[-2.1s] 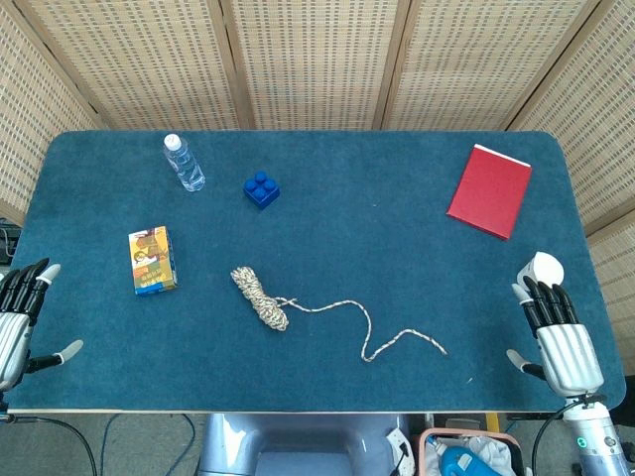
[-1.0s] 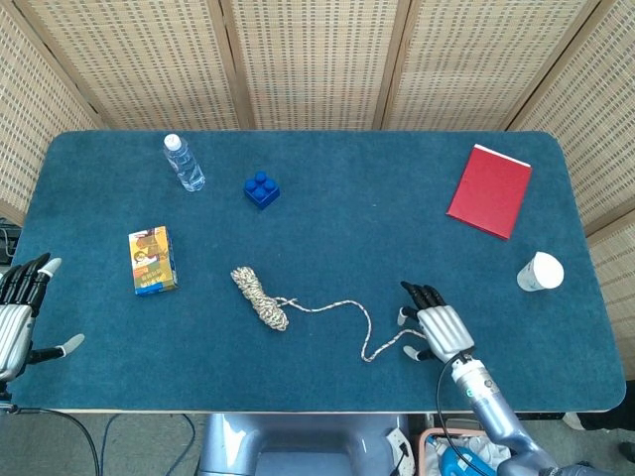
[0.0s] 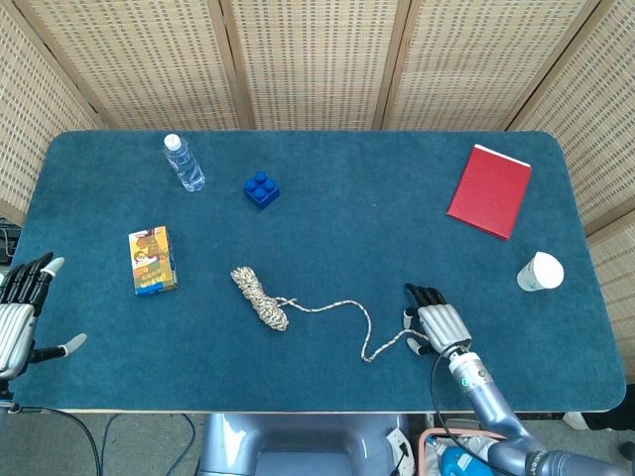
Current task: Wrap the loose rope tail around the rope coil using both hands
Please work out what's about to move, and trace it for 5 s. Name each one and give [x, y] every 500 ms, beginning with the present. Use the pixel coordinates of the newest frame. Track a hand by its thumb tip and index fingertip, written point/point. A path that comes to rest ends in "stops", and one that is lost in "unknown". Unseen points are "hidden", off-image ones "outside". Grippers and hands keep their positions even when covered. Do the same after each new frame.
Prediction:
beige rope coil with tail: [279, 307] [279, 307] [279, 307] [280, 307] [281, 307] [282, 307] [282, 307] [284, 306] [297, 297] [312, 271] [331, 257]
left robot hand: [85, 335]/[63, 259] [85, 335]/[63, 259] [87, 335]/[65, 260] [115, 315]/[112, 241] [174, 300]/[204, 251] [219, 299]/[266, 273] [239, 294]/[276, 276] [254, 294]/[275, 281] [262, 283]/[276, 267] [272, 265]/[283, 247] [294, 254]/[304, 236]
right robot hand: [409, 339]/[407, 328] [410, 336]/[409, 331] [411, 334]/[410, 329] [434, 330]/[433, 324] [454, 329]/[453, 323] [461, 326]/[460, 320] [465, 323]/[465, 317] [466, 322]/[466, 316] [464, 324]/[464, 318] [450, 330]/[450, 323] [425, 322]/[424, 315]

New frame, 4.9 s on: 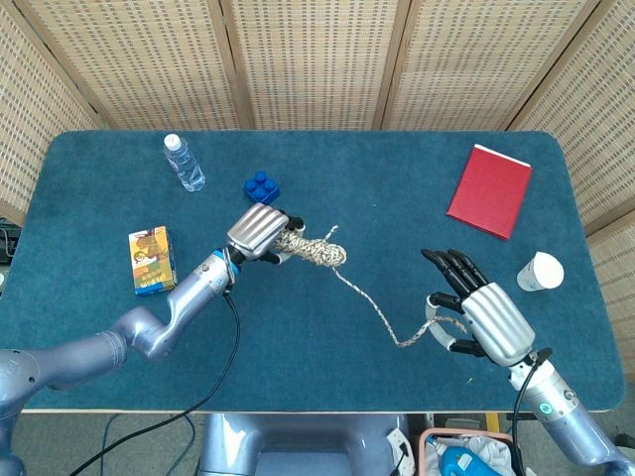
beige rope coil with tail: [328, 257] [340, 256] [357, 262] [366, 267] [366, 254] [374, 267] [377, 289] [371, 294] [370, 265] [370, 234] [369, 211]
left robot hand: [291, 255]/[301, 236] [309, 252]/[317, 234] [330, 263]/[340, 245] [342, 273]/[354, 256] [352, 262]/[363, 243] [360, 274]/[373, 257] [354, 292]/[367, 278] [343, 300]/[358, 283] [342, 271]/[354, 251] [348, 243]/[355, 221] [349, 221]/[353, 200]
right robot hand: [432, 324]/[431, 317] [397, 313]/[396, 305] [381, 246]/[379, 238] [379, 172]/[379, 164] [346, 183]/[345, 176] [351, 164]/[351, 156] [411, 145]/[412, 138] [421, 161]/[422, 154] [426, 183]/[428, 177] [423, 208]/[425, 202] [420, 231]/[421, 225]

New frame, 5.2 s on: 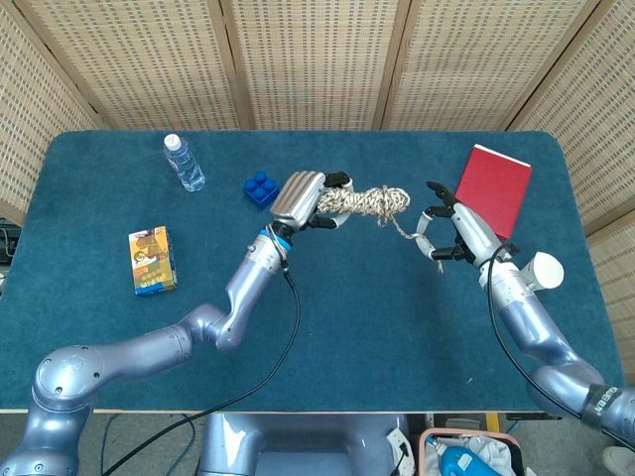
beige rope coil with tail: [368, 203] [363, 187] [364, 199] [371, 230] [373, 245] [373, 256] [369, 269] [368, 264] [365, 229] [360, 201] [361, 196]
left robot hand: [348, 214]/[351, 192] [339, 197]/[340, 175] [338, 207]/[343, 186] [348, 233]/[356, 212] [352, 250]/[362, 230] [351, 263]/[362, 244] [347, 277]/[361, 259] [347, 273]/[358, 253] [348, 240]/[353, 218] [345, 212]/[347, 189] [344, 208]/[343, 186]
right robot hand: [419, 239]/[420, 233] [422, 259]/[423, 253] [412, 280]/[412, 273] [393, 268]/[393, 261] [374, 221]/[374, 213] [373, 179]/[373, 173] [374, 169]/[376, 163] [393, 167]/[395, 161] [397, 206]/[398, 200] [395, 237]/[396, 231] [390, 268]/[391, 262]

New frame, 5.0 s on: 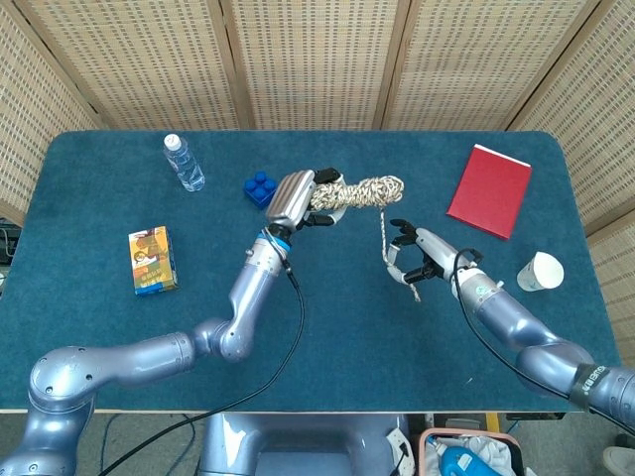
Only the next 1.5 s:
beige rope coil with tail: [361, 196] [361, 197] [360, 195] [349, 187]
right robot hand: [390, 268]/[391, 262] [393, 282]/[393, 264] [420, 285]/[421, 217] [471, 275]/[476, 205]

